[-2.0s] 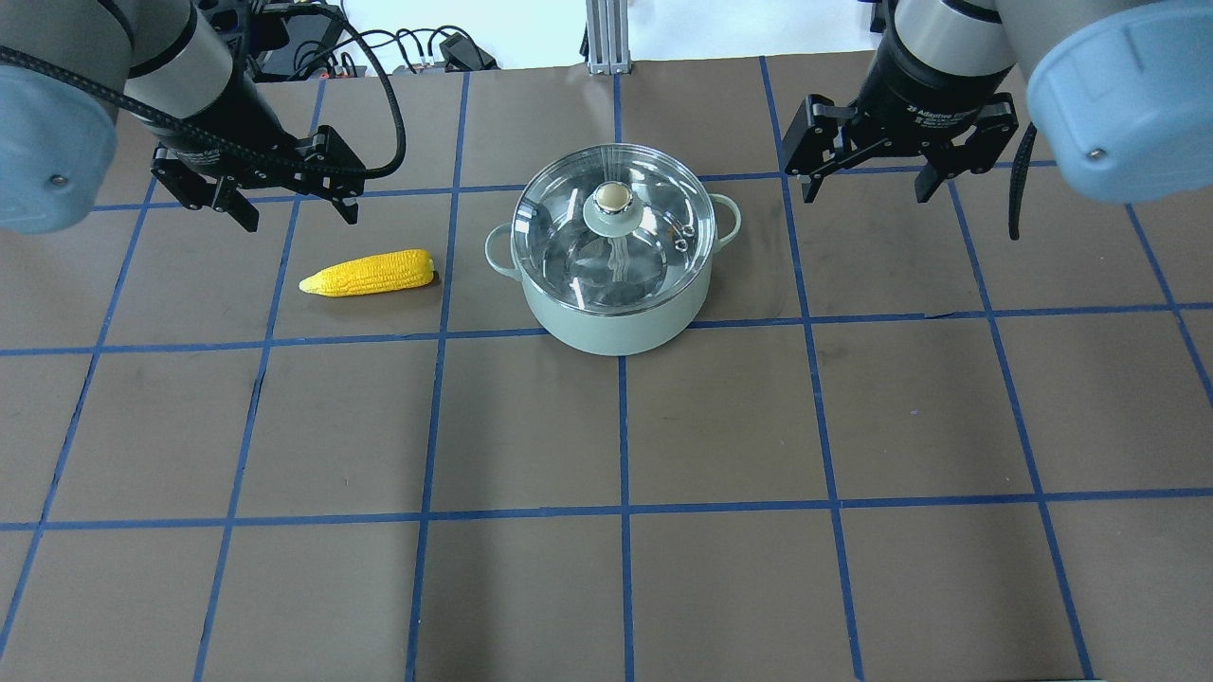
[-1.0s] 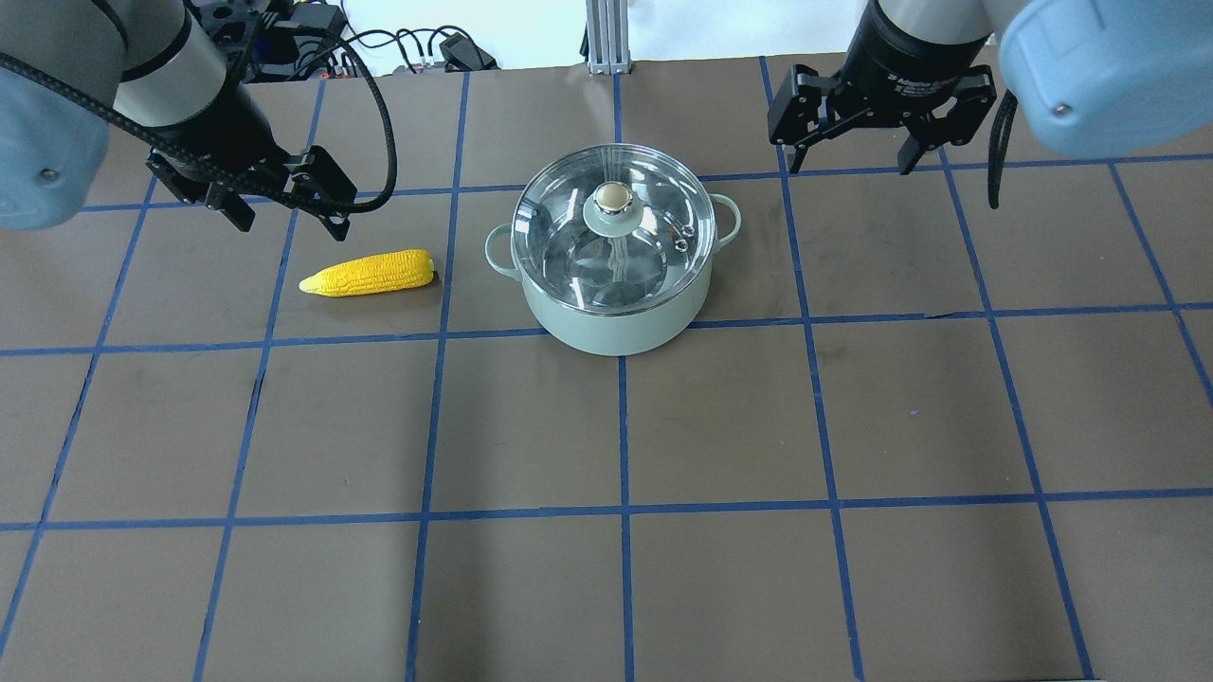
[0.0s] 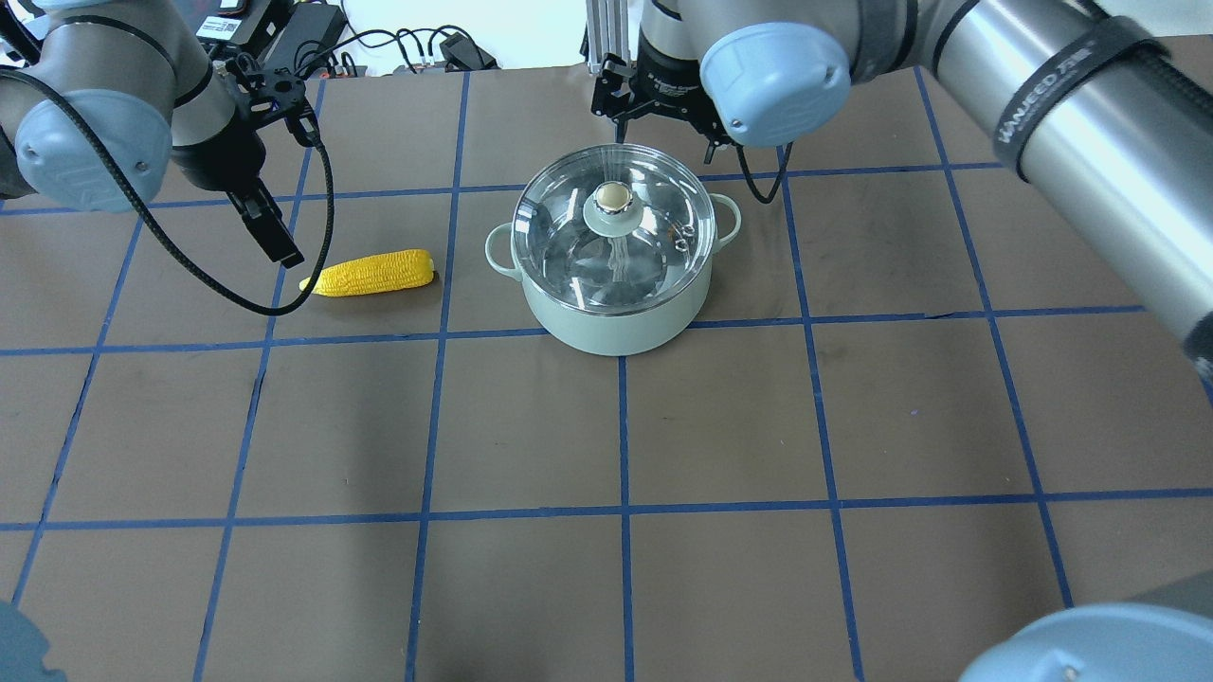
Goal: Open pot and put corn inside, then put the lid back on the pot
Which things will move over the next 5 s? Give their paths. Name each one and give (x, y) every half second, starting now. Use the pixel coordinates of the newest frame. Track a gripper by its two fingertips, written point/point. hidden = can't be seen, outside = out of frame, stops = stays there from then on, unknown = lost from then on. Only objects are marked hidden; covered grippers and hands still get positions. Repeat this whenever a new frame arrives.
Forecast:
yellow corn cob: (370, 273) (370, 273) (370, 273) (370, 273) (370, 273) (367, 276) (341, 241) (389, 190) (500, 177) (570, 188) (610, 209)
glass pot lid: (614, 229) (614, 229) (614, 229) (614, 229) (619, 212) (675, 192) (809, 197) (847, 201) stops
robot's left gripper: (257, 208)/(285, 261) (305, 222)/(316, 274) (334, 234)/(342, 283) (355, 248)/(362, 296) (362, 266)/(369, 312) (367, 276)/(370, 301) (337, 241)/(339, 267) (388, 186)/(392, 212) (502, 165)/(510, 193) (568, 180)/(577, 206) (606, 207)/(616, 231)
robot's right gripper: (627, 142)/(706, 161) (582, 178)/(655, 197) (583, 197)/(651, 213) (597, 207)/(636, 214) (595, 185)/(635, 192) (651, 157)/(698, 162) (785, 161)/(838, 160) (821, 166)/(875, 164) stops

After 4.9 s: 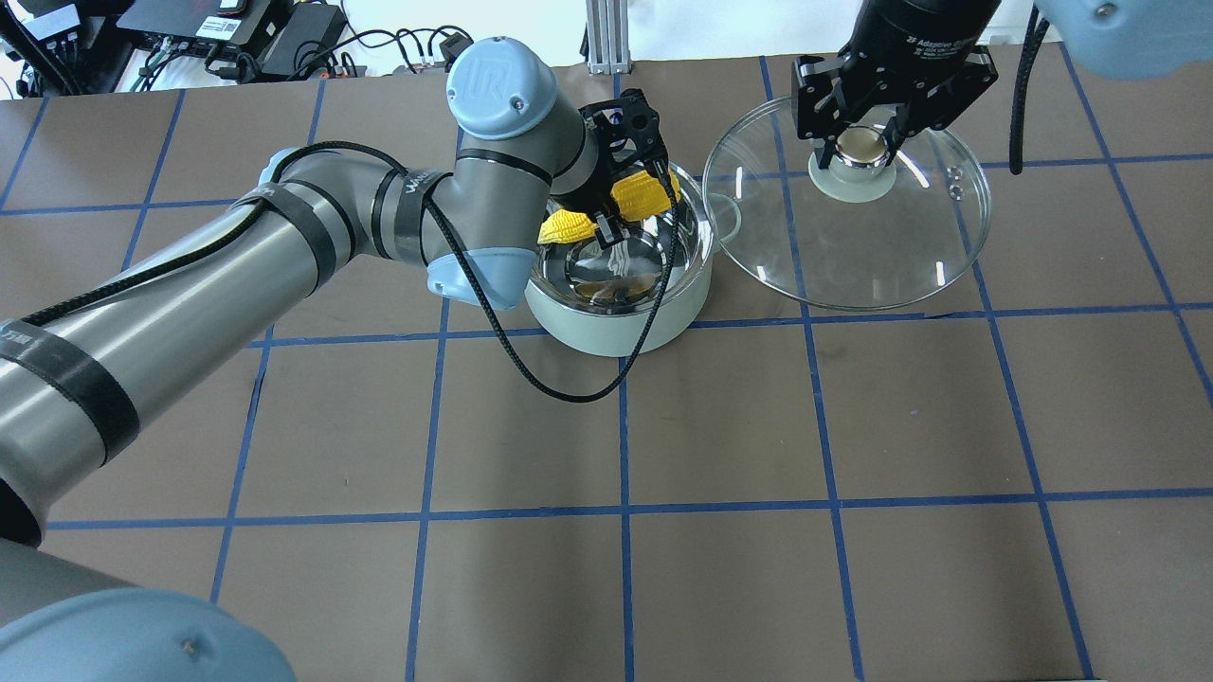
yellow corn cob: (608, 208) (614, 219) (614, 241) stops
glass pot lid: (847, 201) (847, 201) (847, 201) (842, 200) (760, 179) (641, 193) (621, 215) (614, 226) stops
robot's left gripper: (604, 206)/(613, 230) (603, 194)/(622, 232) (568, 161)/(602, 222) (482, 122)/(527, 179) (362, 120)/(433, 151) (301, 177)/(390, 179) (282, 212)/(374, 208) (270, 233)/(364, 230) (272, 241)/(366, 237) stops
robot's right gripper: (821, 166)/(875, 164) (821, 166)/(875, 164) (821, 166)/(875, 163) (819, 164)/(873, 162) (741, 144)/(792, 142) (621, 160)/(667, 163) (598, 185)/(641, 188) (591, 201)/(633, 203) (588, 201)/(629, 203) (590, 208)/(631, 209) (592, 215)/(632, 216)

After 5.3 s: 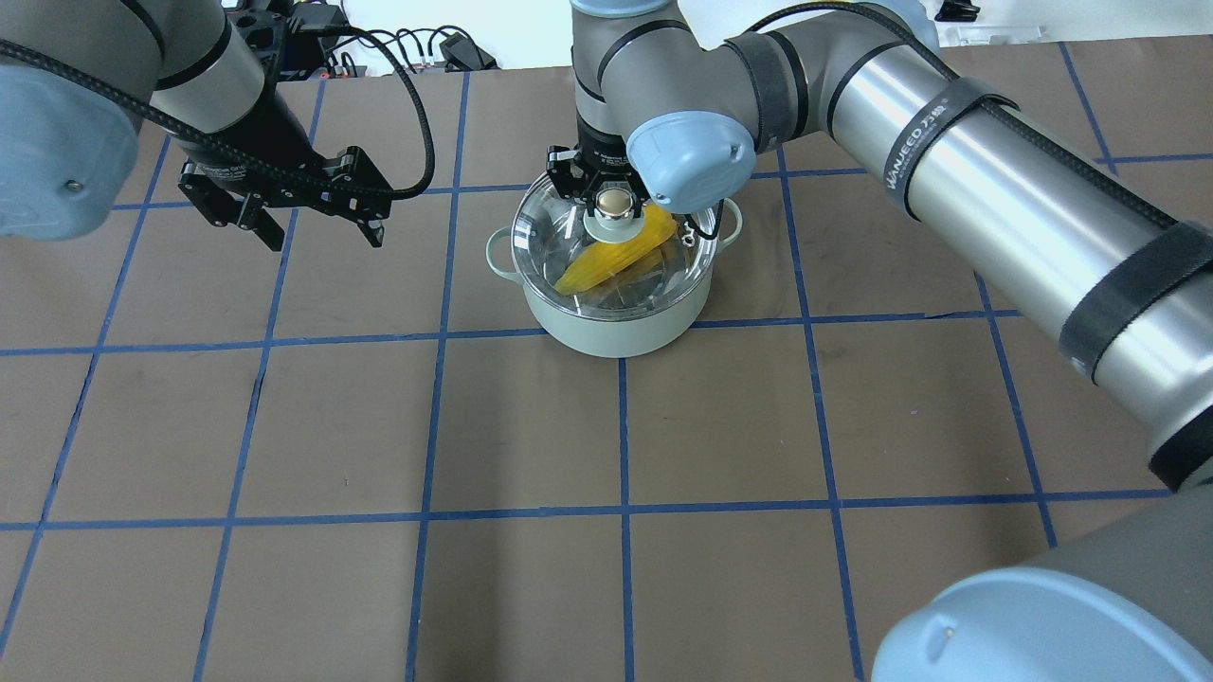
robot's right gripper: (593, 217)/(633, 218) (590, 207)/(630, 208) (592, 211)/(632, 211) (594, 215)/(634, 214) (590, 215)/(638, 213) (580, 211)/(647, 210) (594, 214)/(634, 214) (594, 213)/(634, 212) (592, 210)/(639, 210) (601, 181)/(680, 182) (721, 161)/(814, 160)

